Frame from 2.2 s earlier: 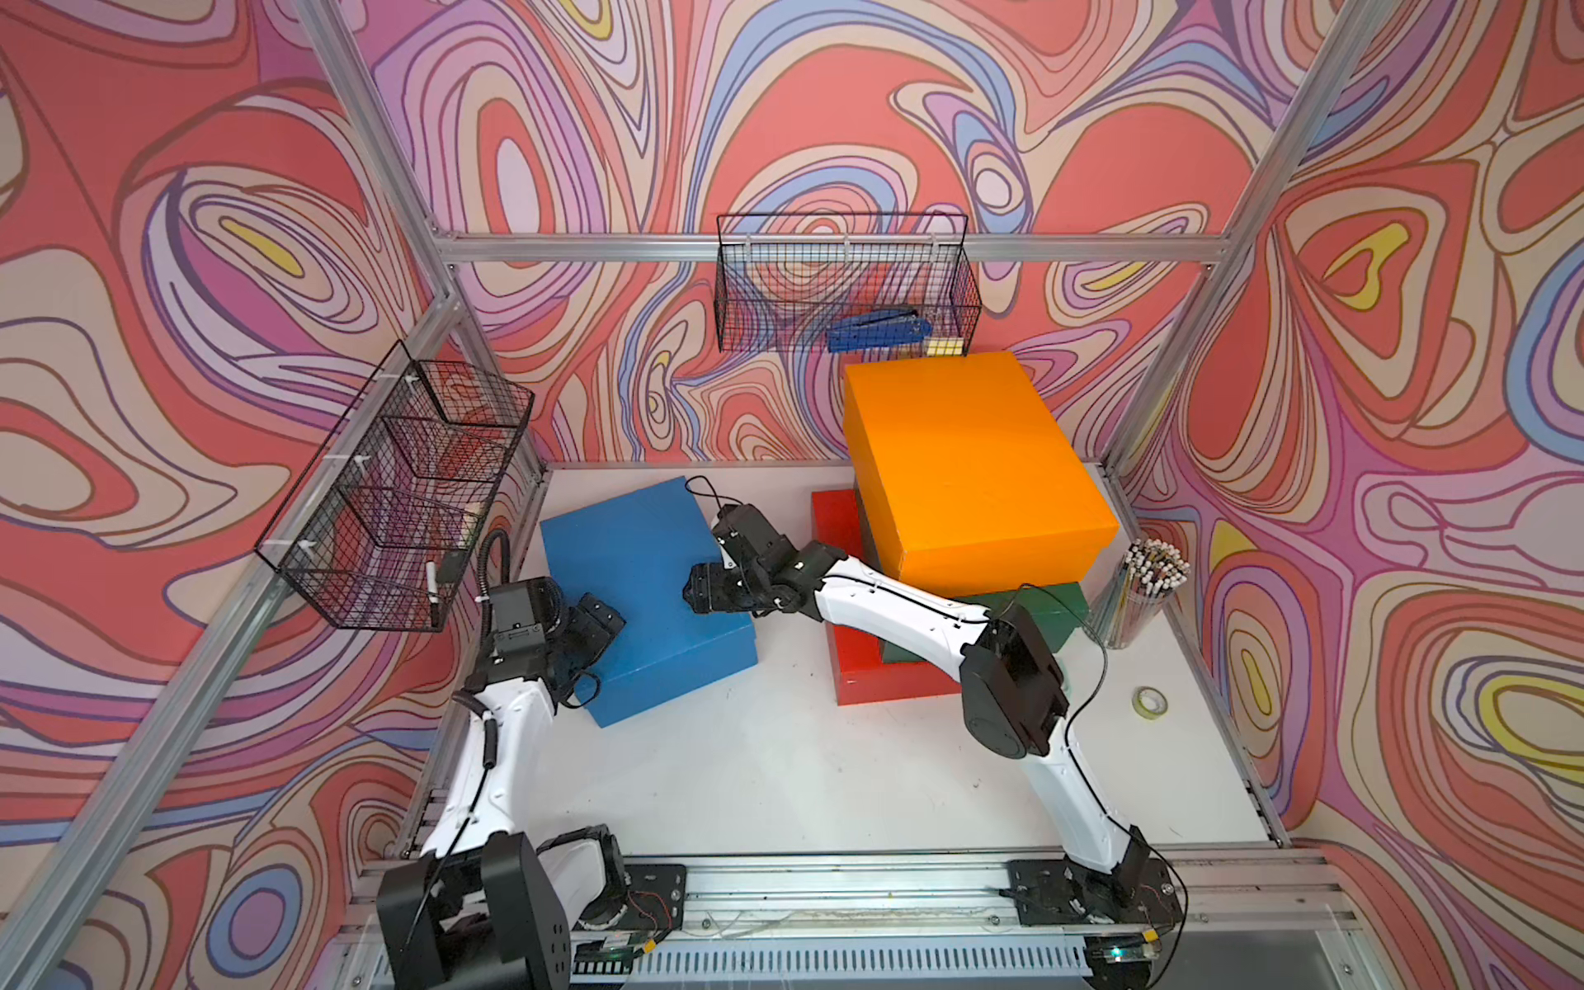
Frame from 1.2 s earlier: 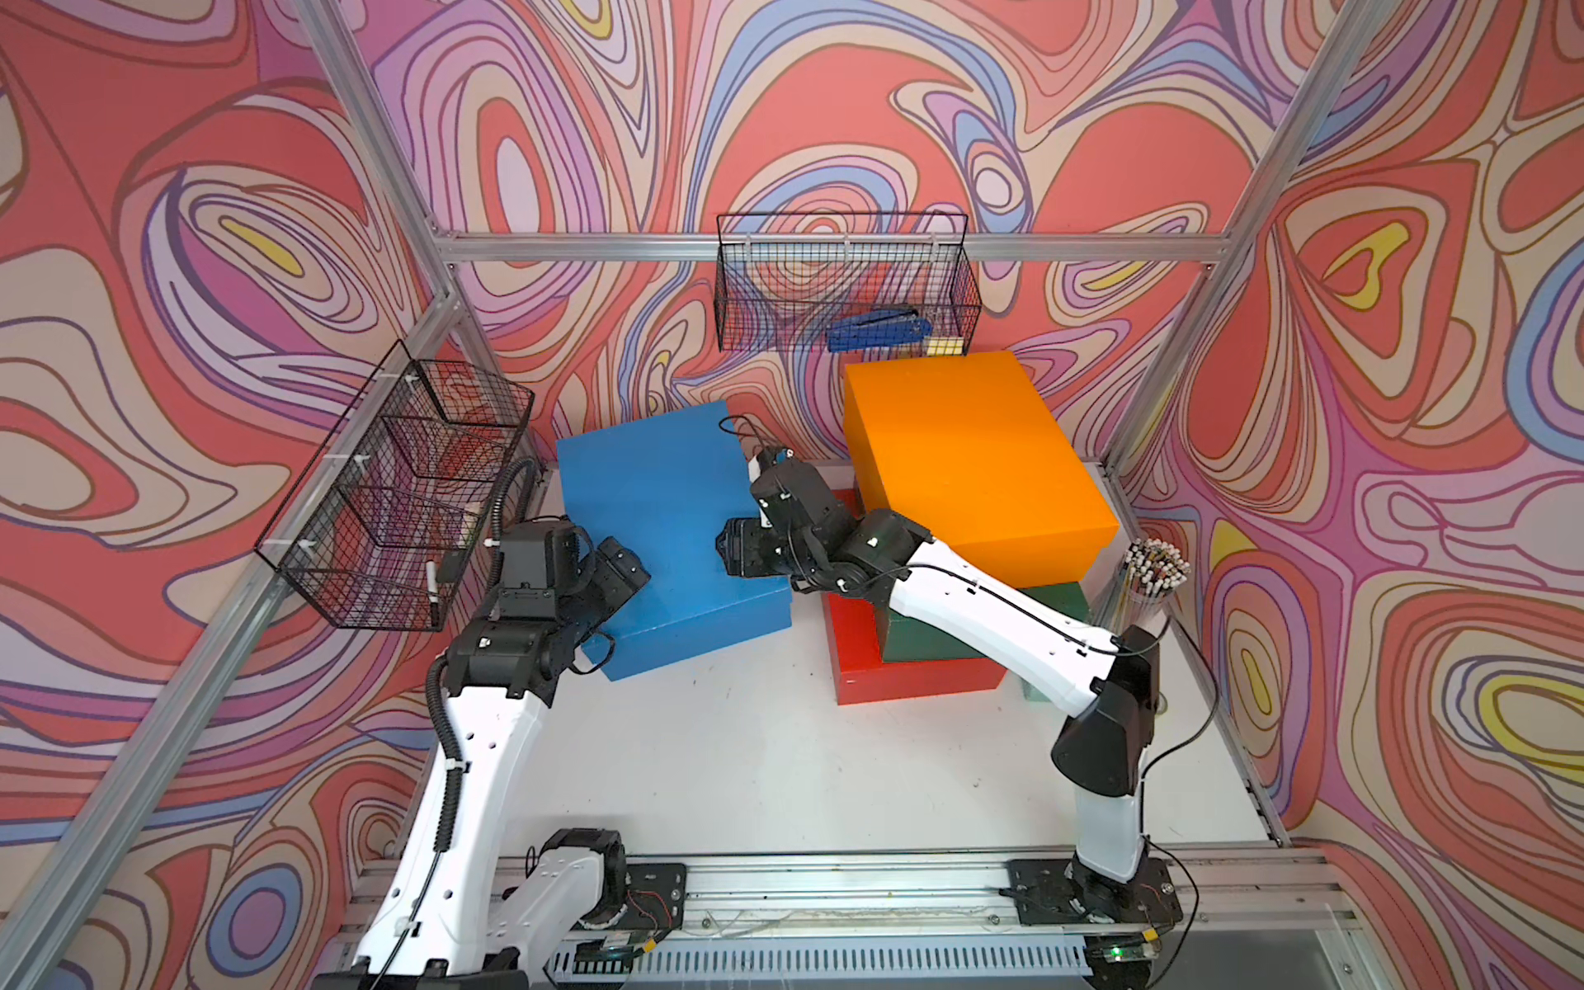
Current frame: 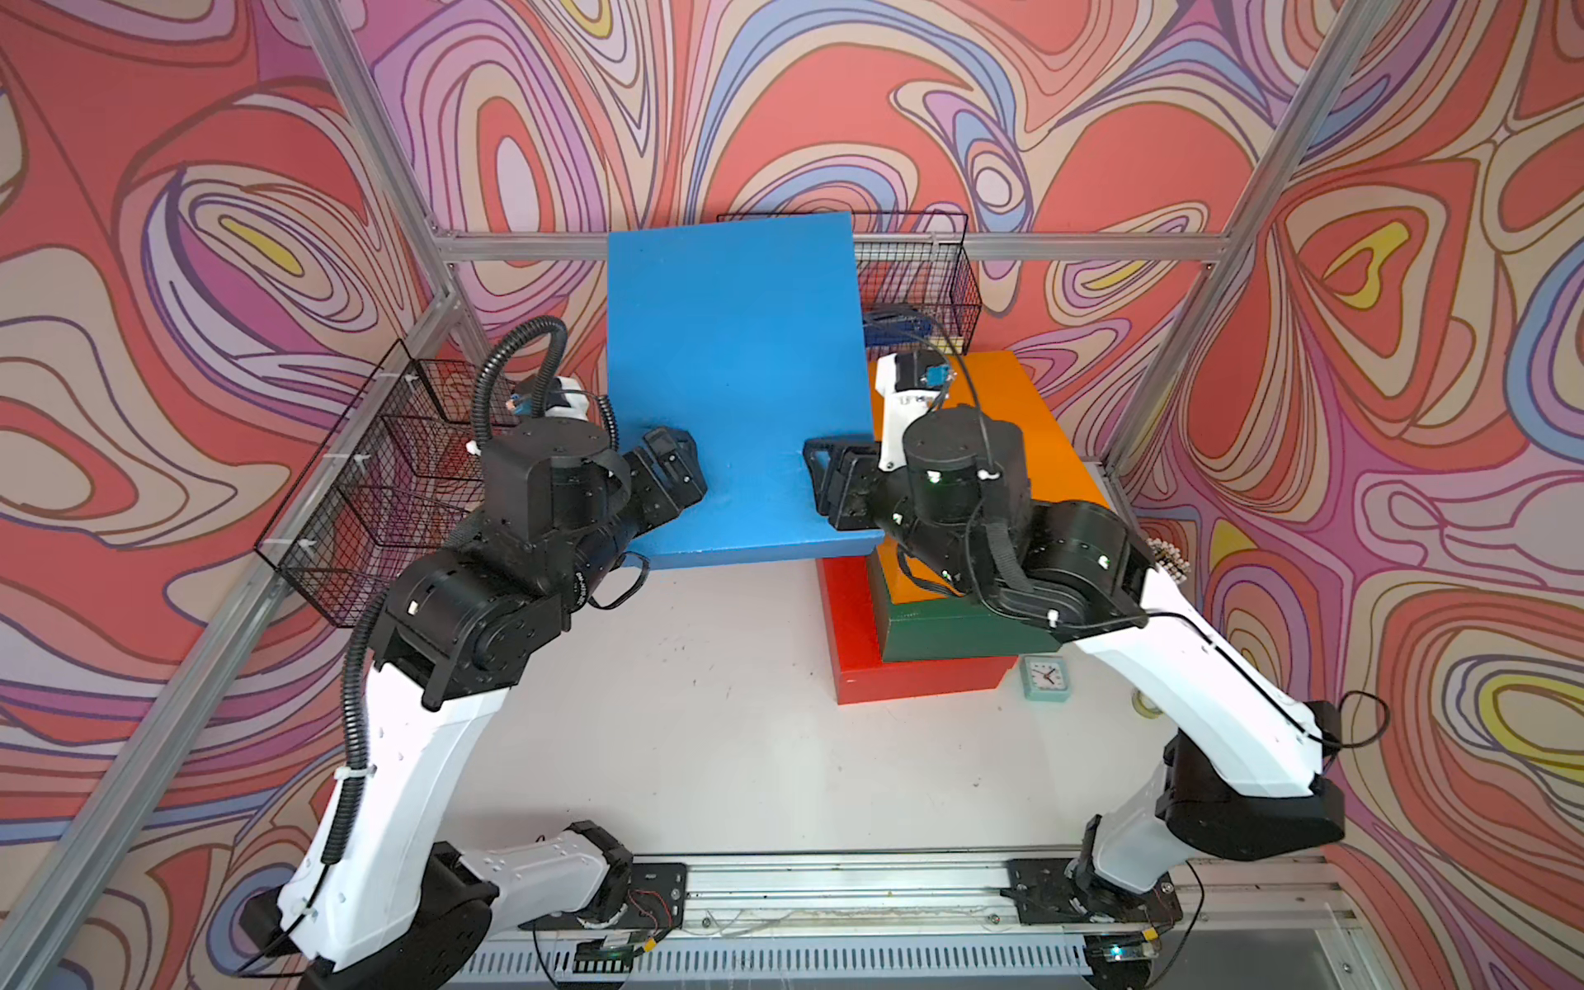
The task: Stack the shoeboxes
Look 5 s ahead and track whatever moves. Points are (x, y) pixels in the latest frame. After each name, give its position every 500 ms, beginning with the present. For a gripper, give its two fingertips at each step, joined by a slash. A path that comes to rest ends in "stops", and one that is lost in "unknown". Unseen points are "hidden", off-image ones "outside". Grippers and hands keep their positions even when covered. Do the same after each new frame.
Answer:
blue shoebox: (740, 396) (864, 346) (949, 372) (965, 387) (956, 384) (952, 389) (960, 414) (956, 428) (963, 423) stops
robot's left gripper: (632, 475)/(700, 440) (722, 413)/(795, 384) (811, 395)/(883, 372) (825, 408)/(898, 388) (822, 405)/(901, 384) (818, 406)/(896, 381) (835, 424)/(914, 399) (829, 434)/(907, 408) (841, 427)/(921, 401) (862, 424)/(940, 400) (813, 425)/(887, 397)
robot's right gripper: (800, 454)/(844, 454) (910, 423)/(952, 428) (999, 431)/(1035, 439) (1014, 438)/(1043, 447) (1013, 421)/(1036, 431) (1010, 429)/(1030, 439) (1031, 459)/(1051, 472) (1020, 456)/(1056, 473) (1017, 416)/(1076, 436) (1035, 382)/(1101, 408) (1102, 396)/(1176, 416)

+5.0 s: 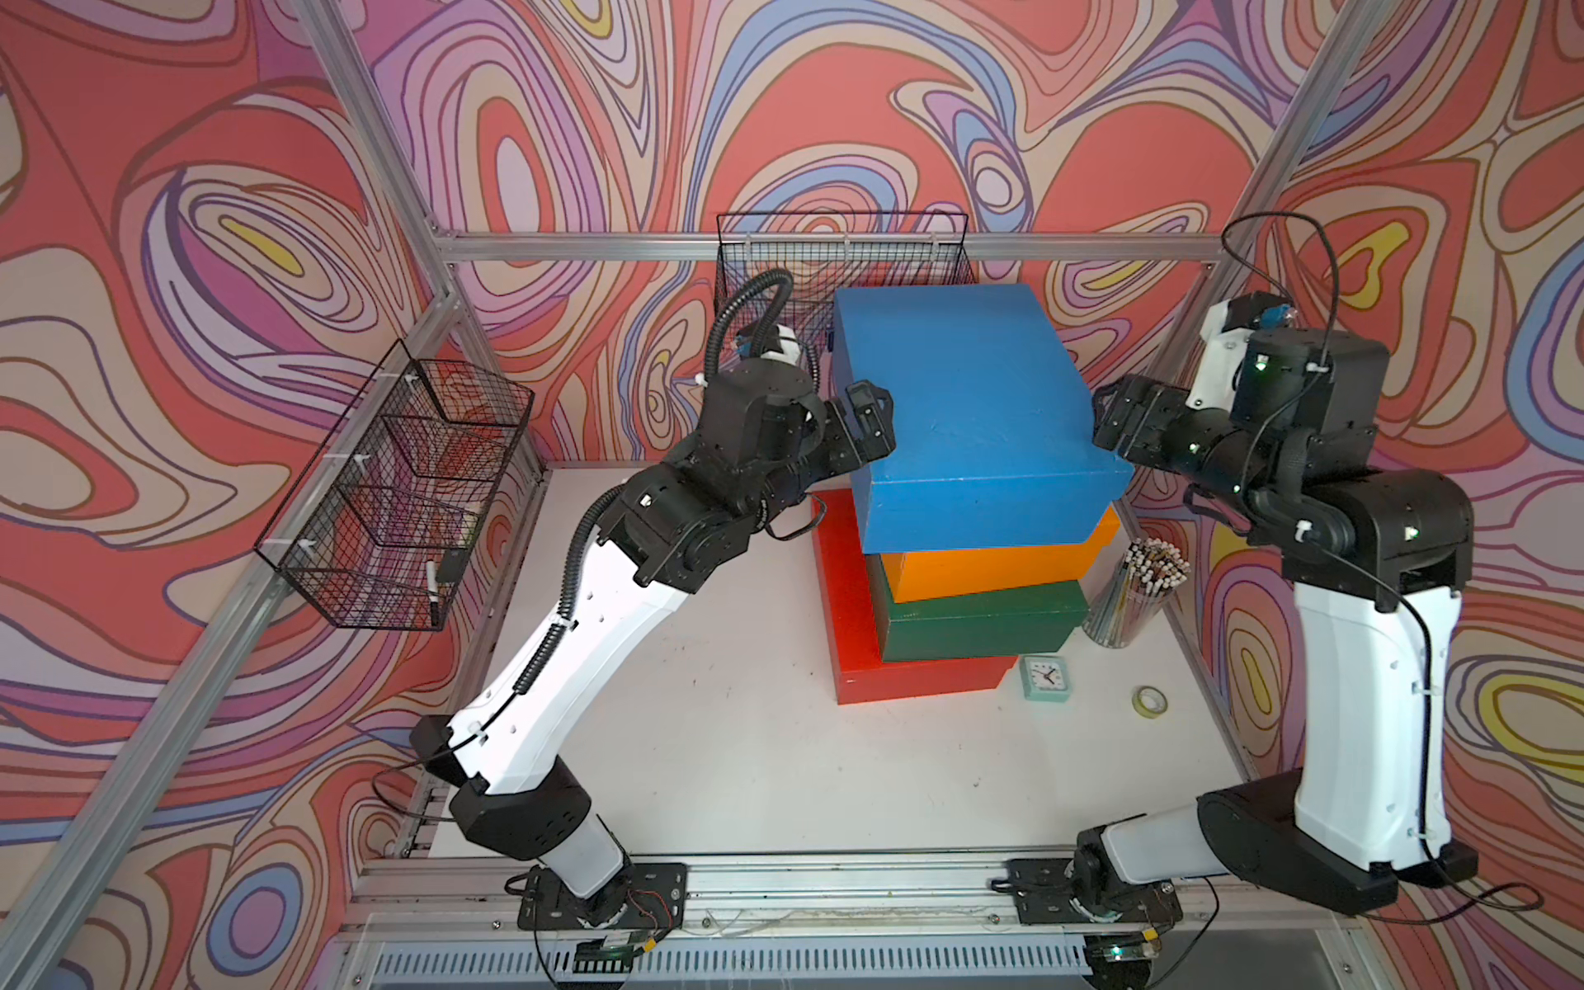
blue shoebox: (973, 418) (973, 418) (973, 418) (971, 418) (959, 418) (925, 428) (907, 431) (894, 433) (892, 433) (880, 434) (861, 435)
orange shoebox: (970, 478) (970, 478) (970, 478) (968, 477) (953, 477) (920, 487) (908, 490) (908, 488) (907, 488) (897, 488) (885, 488)
green shoebox: (958, 547) (958, 547) (958, 547) (957, 547) (948, 548) (925, 551) (914, 552) (908, 554) (906, 555) (895, 558) (883, 561)
red shoebox: (906, 594) (906, 594) (906, 594) (906, 594) (906, 594) (906, 594) (906, 594) (906, 594) (904, 594) (890, 595) (873, 596)
robot's left gripper: (813, 425)/(887, 397) (701, 421)/(766, 386) (709, 482)/(756, 449) (735, 506)/(769, 477) (746, 524)/(778, 496) (751, 534)/(781, 506) (773, 537)/(802, 510) (779, 533)/(808, 507) (774, 555)/(804, 529) (769, 563)/(799, 537) (746, 566)/(779, 539)
robot's right gripper: (1102, 396)/(1176, 416) (1148, 437)/(1207, 463) (1146, 487)/(1146, 487) (1085, 519)/(1085, 519) (1044, 520)/(1044, 520) (1014, 528)/(1014, 528) (1010, 588)/(1010, 588) (1011, 585)/(1011, 585) (998, 577)/(999, 577) (958, 589)/(958, 589) (956, 608)/(956, 608)

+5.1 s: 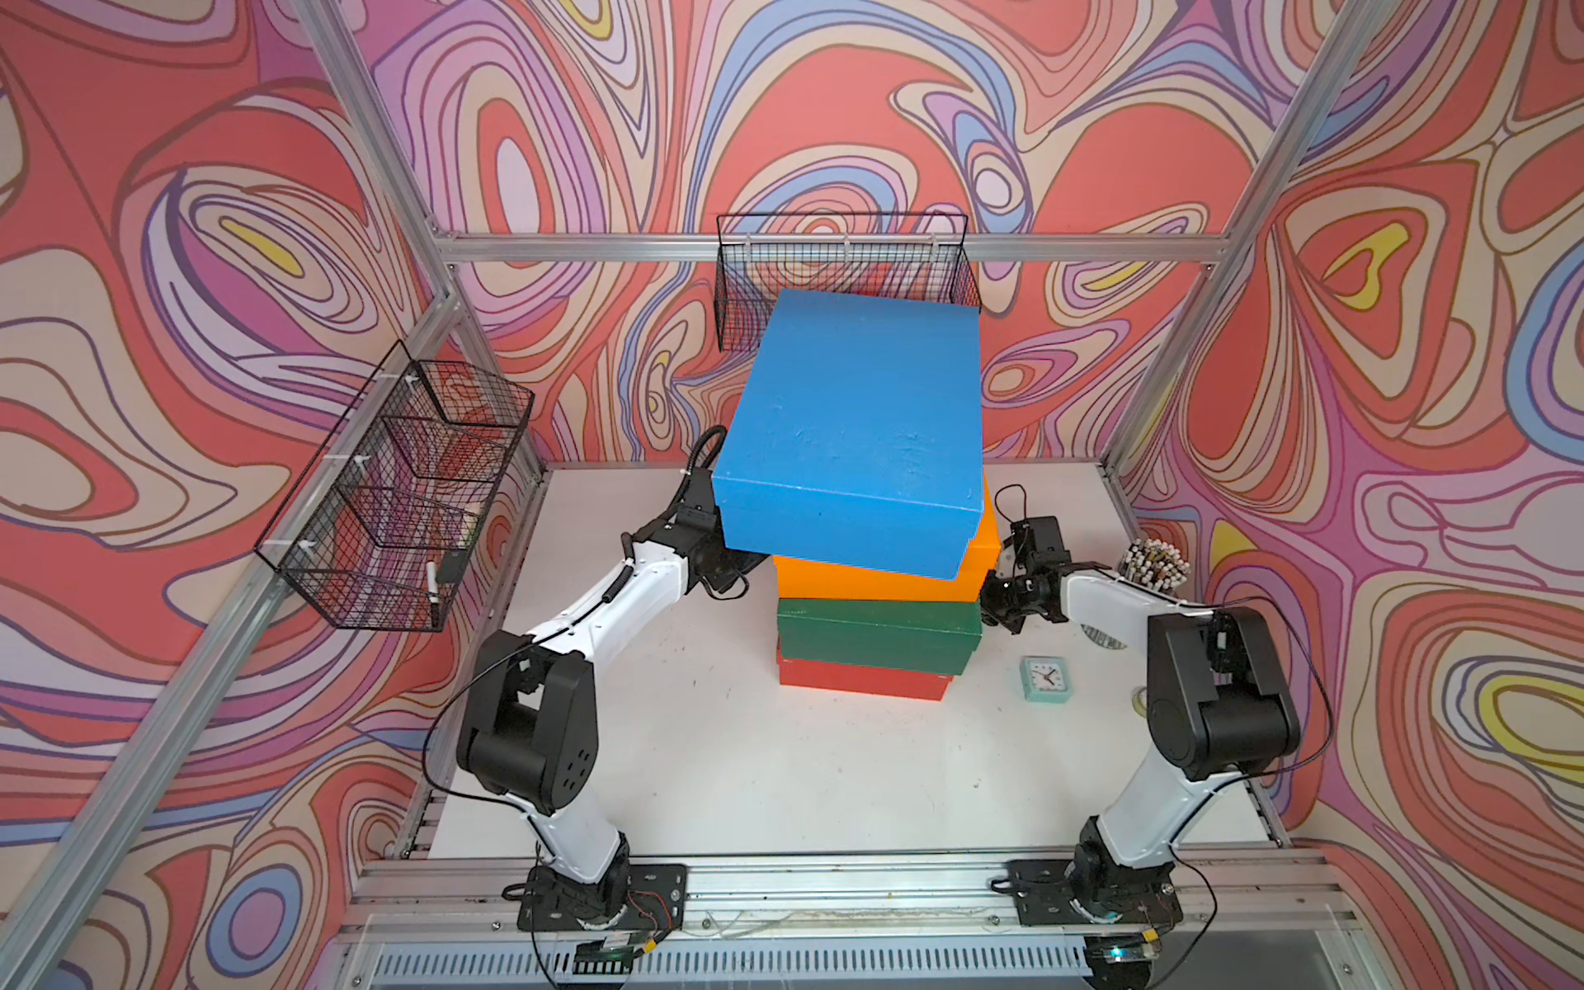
blue shoebox: (859, 436) (865, 440) (876, 449) (879, 452) (884, 452) (895, 451) (902, 453) (898, 453) (899, 450) (902, 441) (910, 431)
robot's left gripper: (740, 565)/(774, 538) (707, 532)/(743, 504) (723, 516)/(762, 489) (728, 523)/(766, 496) (727, 528)/(767, 501) (730, 530)/(771, 503) (731, 533)/(775, 506) (707, 528)/(752, 499) (702, 491)/(746, 463) (730, 473)/(775, 446) (737, 461)/(782, 432)
robot's right gripper: (961, 606)/(962, 606) (995, 534)/(995, 535) (975, 532)/(976, 532) (982, 543)/(982, 543) (987, 538)/(987, 538) (998, 536)/(998, 536) (1001, 540)/(1001, 540) (1039, 528)/(1039, 528) (1019, 490)/(1019, 491) (1003, 472)/(1004, 472) (1013, 468)/(1014, 468)

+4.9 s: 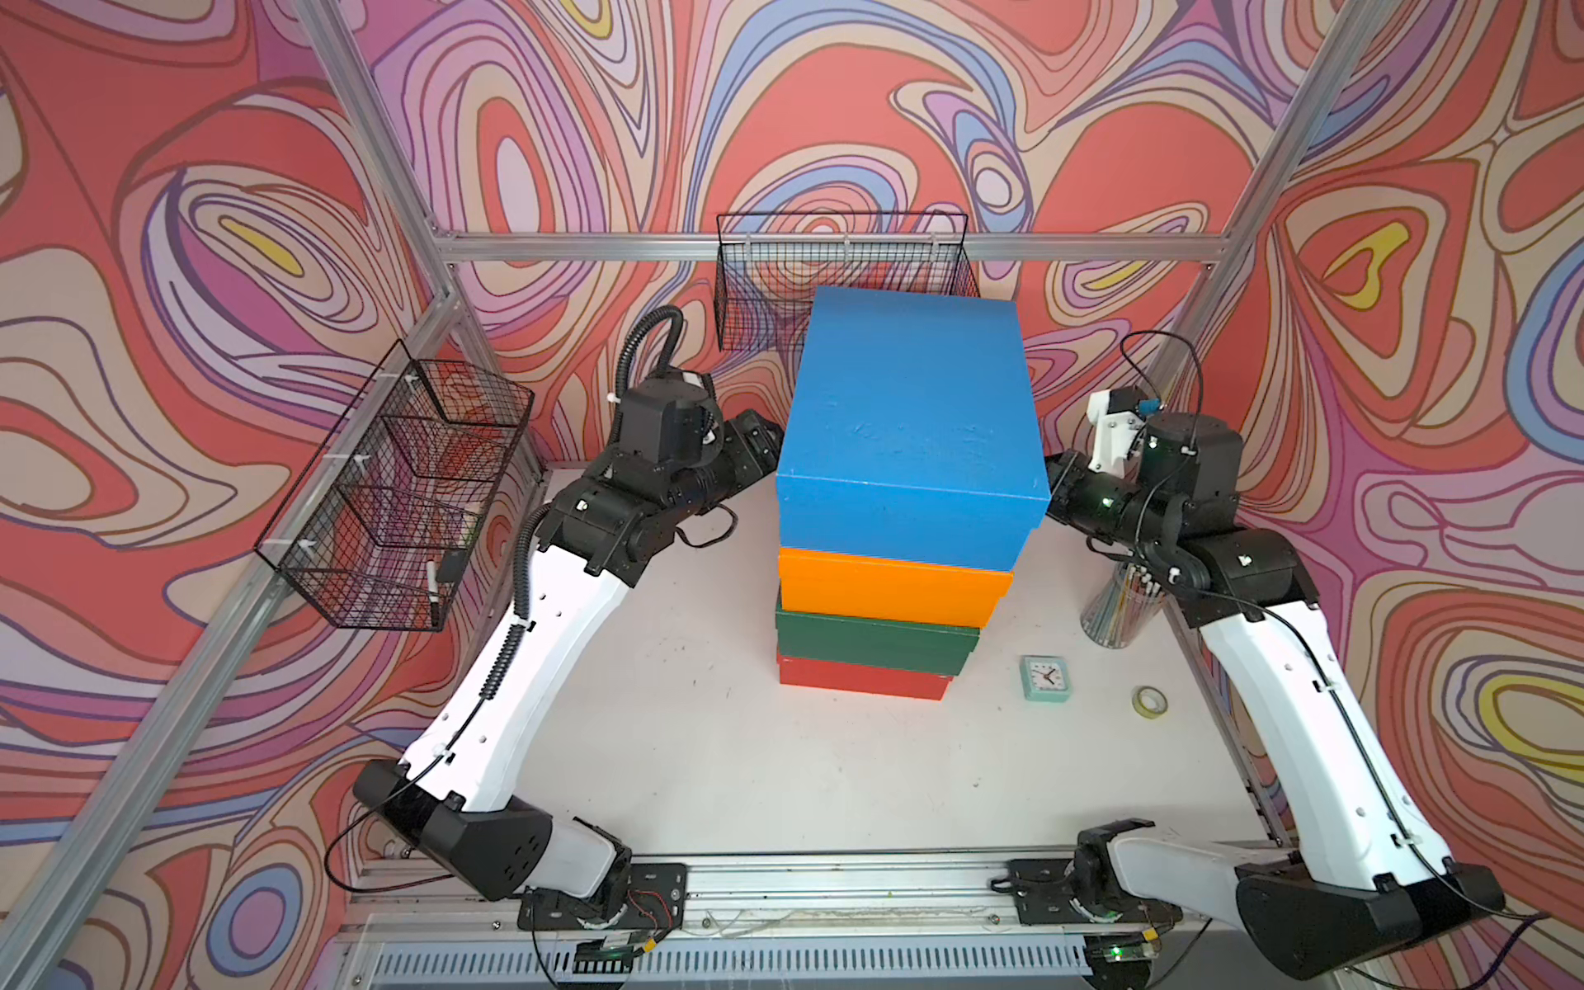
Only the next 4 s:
robot's left gripper: (737, 461)/(782, 432) (731, 473)/(779, 443) (654, 512)/(715, 478) (599, 578)/(663, 548) (600, 624)/(664, 607) (619, 614)/(681, 613) (601, 615)/(663, 609) (602, 611)/(663, 608) (599, 602)/(659, 597)
robot's right gripper: (1013, 468)/(1014, 468) (1017, 467)/(1017, 467) (1023, 483)/(1081, 501) (1014, 546)/(1079, 560) (1012, 573)/(1075, 583) (1030, 571)/(1090, 587) (1022, 564)/(1082, 578) stops

